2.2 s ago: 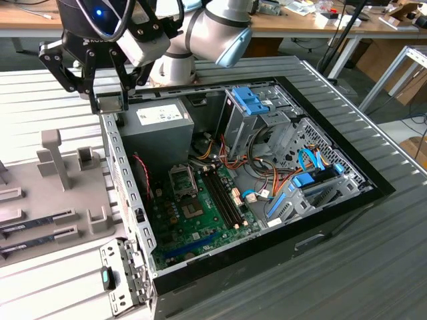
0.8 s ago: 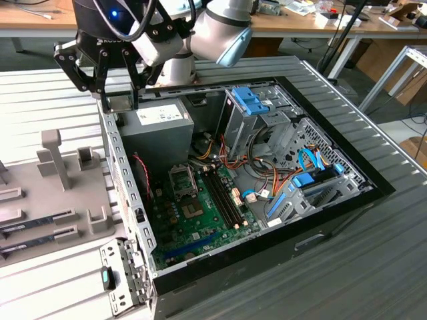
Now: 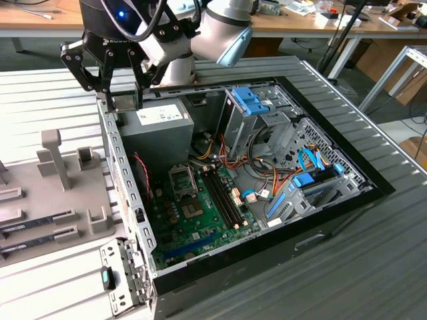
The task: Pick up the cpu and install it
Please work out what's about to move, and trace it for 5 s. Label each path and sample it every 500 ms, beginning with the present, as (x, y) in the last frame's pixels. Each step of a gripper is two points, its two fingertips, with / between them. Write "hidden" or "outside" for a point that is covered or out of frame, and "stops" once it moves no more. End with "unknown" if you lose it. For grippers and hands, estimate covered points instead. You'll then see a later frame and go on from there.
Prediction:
square silver CPU chip: (125, 102) (128, 102) (131, 101) (135, 101) (139, 101) (142, 100) (145, 100) (149, 100) (152, 100) (154, 102) (159, 103)
gripper: (138, 106)/(113, 109) (141, 106)/(116, 109) (144, 106)/(119, 108) (148, 105)/(123, 108) (151, 105)/(127, 108) (155, 105)/(130, 107) (158, 104)/(134, 107) (161, 104)/(138, 107) (164, 104)/(141, 107) (166, 105)/(143, 108) (168, 106)/(144, 109)

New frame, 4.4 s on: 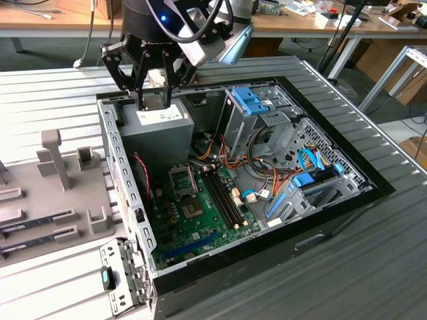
square silver CPU chip: (153, 101) (158, 103) (162, 104) (164, 104) (167, 105) (169, 105) (171, 105) (173, 106) (175, 106) stops
gripper: (166, 105)/(142, 107) (167, 106)/(144, 109) (174, 107)/(151, 110) (176, 107)/(153, 110) (178, 108)/(155, 111) (180, 108)/(158, 111) (182, 109)/(160, 111) (185, 109)/(162, 112) (186, 109)/(164, 112) stops

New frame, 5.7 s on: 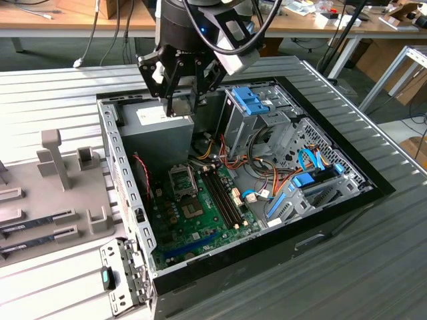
square silver CPU chip: (181, 107) (183, 108) (184, 108) (187, 108) (189, 109) (190, 109) (192, 109) (194, 109) (196, 110) (199, 110) (201, 110)
gripper: (192, 110)/(170, 113) (193, 111)/(172, 113) (195, 111)/(173, 114) (197, 111)/(175, 114) (198, 112)/(177, 114) (200, 112)/(179, 115) (202, 112)/(181, 115) (204, 113)/(183, 115) (206, 113)/(185, 116) (208, 113)/(187, 116) (210, 113)/(189, 116)

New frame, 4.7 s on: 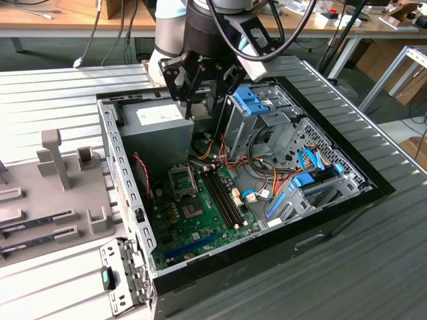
square silver CPU chip: (199, 110) (202, 110) (204, 110) (206, 111) (209, 111) (211, 111) (214, 112) (216, 112) (218, 112) stops
gripper: (209, 113)/(188, 116) (211, 113)/(191, 116) (214, 114)/(193, 116) (215, 114)/(195, 117) (218, 114)/(197, 117) (220, 114)/(200, 117) (222, 114)/(202, 117) (225, 115)/(205, 117) (227, 115)/(207, 117) stops

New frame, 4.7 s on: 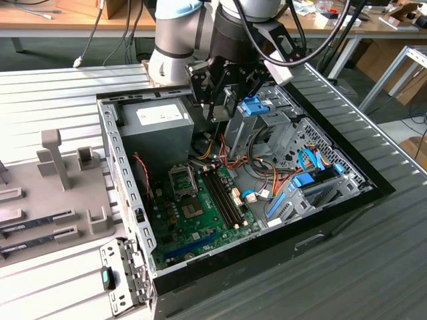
square silver CPU chip: (220, 113) (222, 113) (224, 114) (225, 115) (227, 116) (228, 117) (229, 121) (228, 123) (228, 125) (228, 128) (228, 130)
gripper: (229, 115)/(209, 118) (231, 116)/(211, 118) (232, 116)/(213, 119) (233, 117)/(214, 119) (234, 117)/(215, 120) (236, 117)/(217, 120) (237, 122)/(218, 125) (237, 124)/(218, 127) (236, 127)/(218, 130) (236, 129)/(217, 132) (236, 131)/(217, 134)

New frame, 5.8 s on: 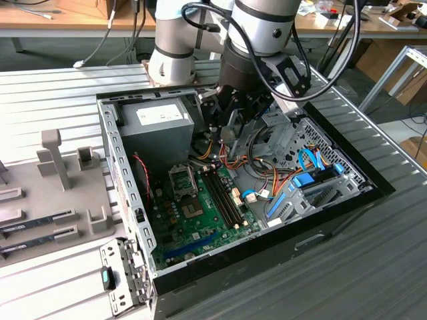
square silver CPU chip: (228, 133) (227, 136) (227, 138) (227, 140) (227, 143) (226, 145) (226, 147) (226, 149) (226, 151) (226, 152) (226, 154)
gripper: (235, 135)/(217, 138) (235, 137)/(216, 141) (235, 139)/(216, 143) (235, 142)/(216, 145) (234, 145)/(216, 148) (234, 147)/(216, 150) (234, 149)/(216, 152) (234, 150)/(216, 154) (234, 152)/(216, 156) stops

